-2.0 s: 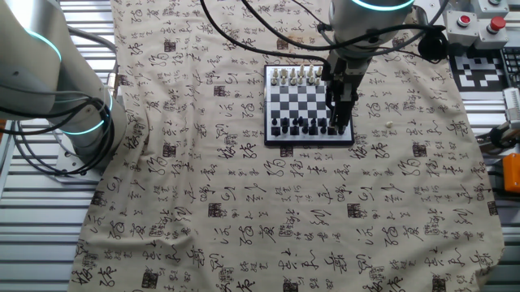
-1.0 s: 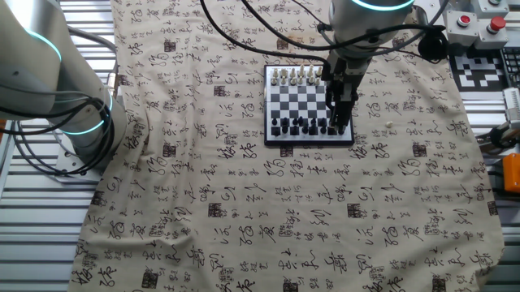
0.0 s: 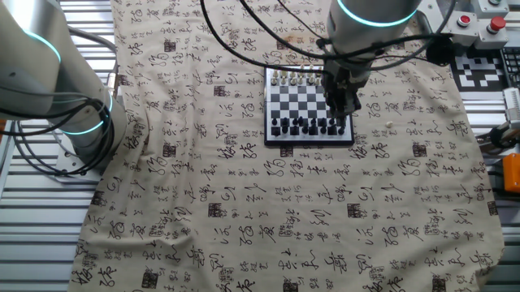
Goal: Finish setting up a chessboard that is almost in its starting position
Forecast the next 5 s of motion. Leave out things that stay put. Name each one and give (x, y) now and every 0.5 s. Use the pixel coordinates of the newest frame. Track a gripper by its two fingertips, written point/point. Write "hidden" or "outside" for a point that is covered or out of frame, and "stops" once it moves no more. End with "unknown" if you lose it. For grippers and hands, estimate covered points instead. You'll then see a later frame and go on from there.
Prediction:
gripper: (328, 93)/(334, 118) (331, 106)/(331, 107) (331, 106)/(331, 106) (331, 106)/(331, 106) (329, 107)/(329, 107) (344, 105)/(344, 105) (377, 101)/(379, 107) (408, 114)/(411, 121) (406, 118)/(408, 126) (395, 121)/(397, 128) (394, 119)/(396, 126)

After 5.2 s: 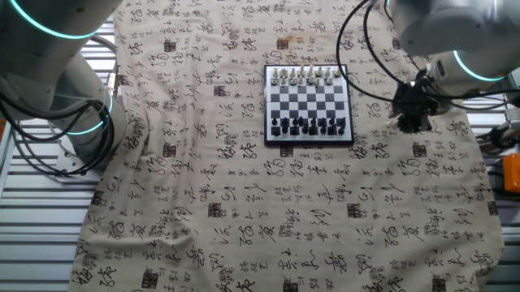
white chess pawn: (389, 125) (389, 125) (389, 125) (390, 118) (383, 99) (373, 83) (372, 82) (372, 82) (365, 80) (356, 78) (351, 77)
gripper: (391, 119)/(394, 126) (387, 120)/(389, 127) (388, 122)/(389, 124) (389, 114)/(390, 116) (379, 90)/(379, 91) (372, 80)/(372, 82) (373, 80)/(373, 82) (372, 81)/(372, 82) (368, 76)/(368, 78) (355, 76)/(355, 77) (347, 77)/(348, 78)

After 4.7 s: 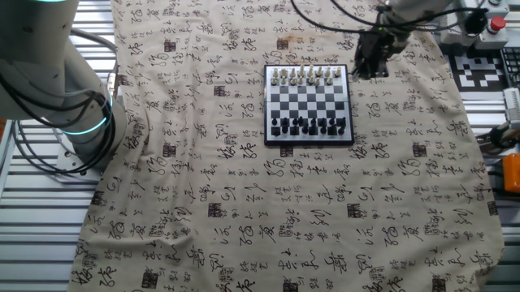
white chess pawn: (354, 77) (348, 78) (345, 78) (342, 79) stops
gripper: (354, 76)/(355, 78) (347, 77)/(348, 78) (345, 76)/(345, 77) (343, 76)/(343, 77) stops

